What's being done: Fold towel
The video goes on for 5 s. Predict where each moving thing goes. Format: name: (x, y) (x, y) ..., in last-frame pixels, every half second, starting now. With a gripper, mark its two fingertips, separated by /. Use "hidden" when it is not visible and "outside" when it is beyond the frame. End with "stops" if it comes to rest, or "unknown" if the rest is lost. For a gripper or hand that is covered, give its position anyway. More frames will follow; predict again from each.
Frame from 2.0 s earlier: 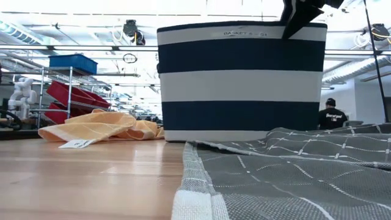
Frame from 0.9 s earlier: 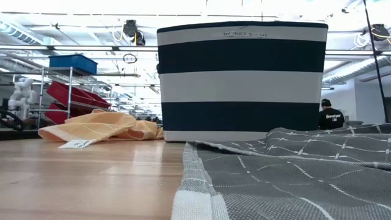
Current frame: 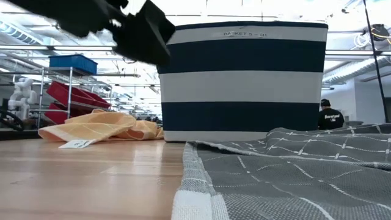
gray checkered towel: (299, 172) (299, 172) (299, 172) (298, 158) (297, 143) (293, 134) (277, 147) (260, 160) (250, 168) stops
robot's left gripper: (163, 59)/(94, 23) (192, 90)/(133, 79) (191, 102)/(138, 96) (180, 116)/(123, 116) (166, 125)/(108, 129) (150, 145)/(94, 154) (149, 149)/(98, 159) (154, 150)/(109, 159) (155, 150)/(112, 160) (151, 153)/(109, 163) (155, 152)/(116, 162)
robot's right gripper: outside outside outside outside (279, 4)/(279, 4) (215, 76)/(215, 76) (166, 98)/(164, 103) outside/(157, 25) outside/(208, 22) (314, 90)/(237, 112) outside

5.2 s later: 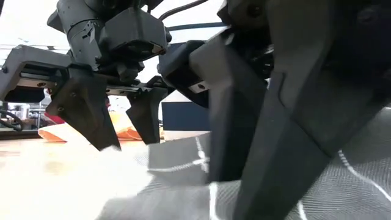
gray checkered towel: (250, 172) (258, 172) (260, 172) (260, 172) (260, 172) (269, 168) (276, 165) (278, 165) stops
robot's left gripper: (155, 152)/(116, 162) (184, 101)/(163, 111) (201, 131)/(184, 147) (208, 141)/(197, 153) (211, 137)/(206, 143) (199, 135)/(199, 135) (189, 129)/(188, 129) (187, 132)/(180, 139) (186, 121)/(174, 136) (197, 109)/(183, 127) (190, 124)/(172, 143)

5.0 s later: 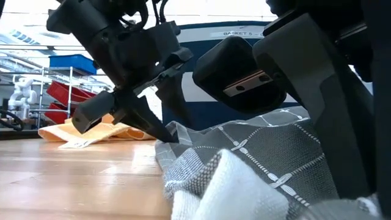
robot's left gripper: (190, 124)/(172, 143) (201, 121)/(185, 139) (195, 128)/(187, 137) (189, 136)/(188, 138) (182, 121)/(182, 121) (168, 120)/(168, 120) (171, 121)/(165, 127) (172, 116)/(164, 126) (170, 120)/(161, 130) (159, 130)/(140, 142) (162, 127)/(143, 140)
robot's right gripper: outside outside outside outside outside outside outside (317, 217)/(316, 216) (309, 138)/(283, 141) (288, 83)/(241, 100) (289, 121)/(226, 130)

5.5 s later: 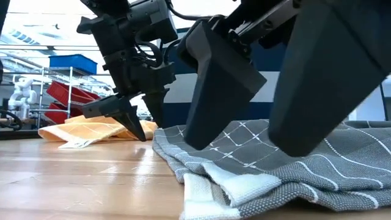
robot's left gripper: (161, 128)/(143, 141) (161, 128)/(143, 141) (167, 127)/(146, 141) (162, 130)/(139, 143) (165, 128)/(150, 137) (144, 135)/(128, 141) (145, 132)/(130, 139) (132, 134)/(115, 141) (138, 131)/(111, 143) (142, 127)/(114, 140) (142, 123)/(117, 135)
robot's right gripper: (287, 131)/(202, 138) (260, 202)/(213, 181) (263, 199)/(261, 199) (344, 160)/(343, 160) (348, 168)/(348, 168) (378, 173)/(378, 173) outside outside outside outside outside

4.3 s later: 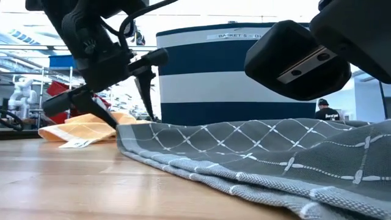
gray checkered towel: (282, 161) (282, 161) (282, 161) (284, 154) (289, 138) (294, 114) (295, 65) (277, 55) (273, 48) (264, 58) (272, 64)
robot's left gripper: (151, 120)/(123, 135) (139, 126)/(113, 138) (142, 122)/(117, 134) (152, 118)/(127, 133) (125, 136)/(123, 136) (135, 112)/(134, 112) outside outside outside outside outside

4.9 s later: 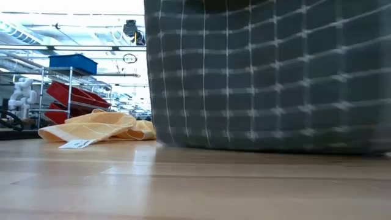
gray checkered towel: (275, 61) (254, 76) (234, 82) (219, 84) (225, 94) (252, 109) (258, 121) (266, 130) (265, 137) (264, 145) (263, 151)
robot's left gripper: outside outside outside outside outside (153, 45)/(153, 45) (185, 70)/(185, 70) (189, 85)/(189, 85) (196, 102)/(197, 103) (191, 97)/(197, 102) (198, 101)/(199, 103)
robot's right gripper: outside outside outside outside outside outside (379, 1)/(378, 1) (367, 66)/(367, 67) (374, 94)/(372, 95) (382, 101)/(383, 98) (360, 87)/(357, 90)

